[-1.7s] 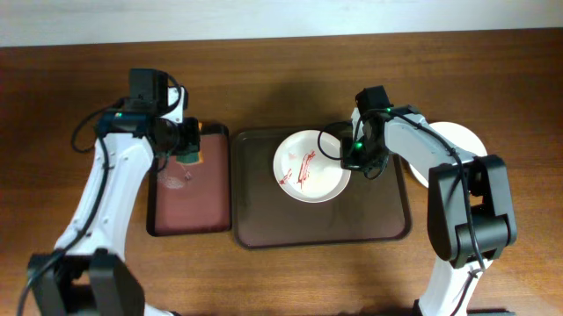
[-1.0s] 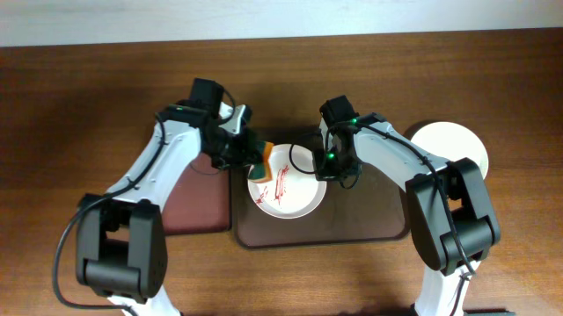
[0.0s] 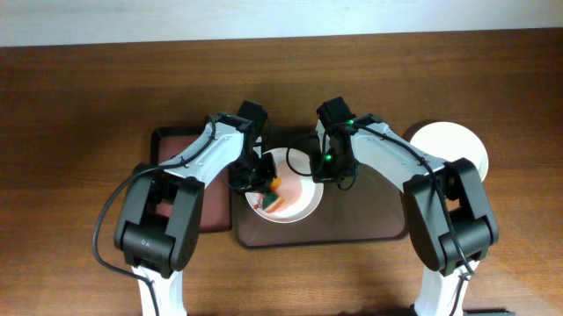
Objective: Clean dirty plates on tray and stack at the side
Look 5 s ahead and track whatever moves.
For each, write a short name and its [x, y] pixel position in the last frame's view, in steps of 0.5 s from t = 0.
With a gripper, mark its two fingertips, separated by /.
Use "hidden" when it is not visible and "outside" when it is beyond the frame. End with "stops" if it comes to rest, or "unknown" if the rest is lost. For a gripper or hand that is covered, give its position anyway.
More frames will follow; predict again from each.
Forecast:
green and orange sponge: [272, 195] [249, 187] [225, 180] [207, 174] [207, 176] [207, 178] hidden hidden [204, 179] stops
white plate: [284, 185] [284, 185] [285, 185] [292, 179] [326, 152] [360, 125] [372, 114] [370, 114] [361, 121] [337, 138] [316, 157]
robot's left gripper: [267, 192]/[267, 192] [241, 171]/[241, 171] [251, 202]/[251, 202] [199, 165]/[199, 165] [198, 175]/[206, 176] [192, 167]/[219, 166] [205, 171]/[214, 171] [197, 183]/[210, 182] [208, 165]/[208, 165] [178, 182]/[213, 175] [188, 180]/[206, 177]
robot's right gripper: [319, 179]/[320, 179] [318, 180]/[318, 180] [319, 180]/[319, 180] [317, 180]/[325, 179] [343, 164]/[343, 164] [403, 122]/[403, 122] [402, 112]/[402, 112] [400, 113]/[400, 113] [400, 113]/[400, 113] [397, 107]/[398, 107] [351, 152]/[351, 152]

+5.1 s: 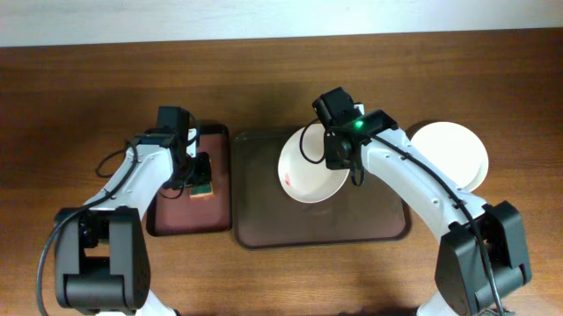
green and orange sponge: [201, 179] [201, 180] [192, 144] [182, 121] [192, 140] [235, 152] [257, 156] [224, 156] [198, 174] [196, 185] [207, 175]
white plate: [314, 163] [313, 178] [312, 181] [312, 181] [312, 181] [312, 181] [312, 181] [312, 182] [336, 161] [362, 118] [437, 138]
robot's left gripper: [190, 180]/[205, 178] [198, 182]/[199, 182] [189, 148]/[189, 148] [182, 129]/[182, 129] [184, 131]/[184, 131] [208, 176]/[208, 176] [296, 178]/[296, 178] [275, 167]/[275, 167] [188, 176]/[188, 176] [191, 186]/[191, 186] [203, 176]/[203, 176]
robot's right gripper: [350, 155]/[350, 155] [352, 174]/[352, 174] [351, 178]/[351, 178] [351, 178]/[351, 178] [351, 178]/[351, 178] [351, 178]/[351, 178] [351, 178]/[351, 178] [349, 181]/[349, 181] [364, 148]/[365, 148] [384, 115]/[384, 115] [473, 151]/[473, 151]

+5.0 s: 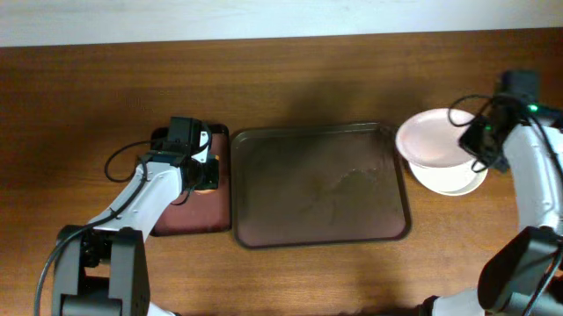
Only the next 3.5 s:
white plate: [437, 138] [447, 157] stops
robot's left gripper: [203, 176]/[203, 176] [200, 175]/[206, 176] [180, 175]/[208, 172] [149, 202]/[196, 194] [149, 203]/[196, 195] [149, 204]/[196, 196] [149, 204]/[196, 196] [140, 203]/[188, 198]
robot's right gripper: [473, 151]/[473, 151] [484, 162]/[496, 172] [377, 165]/[417, 169] [406, 194]/[455, 194] [415, 191]/[467, 191] [391, 190]/[436, 185] stops

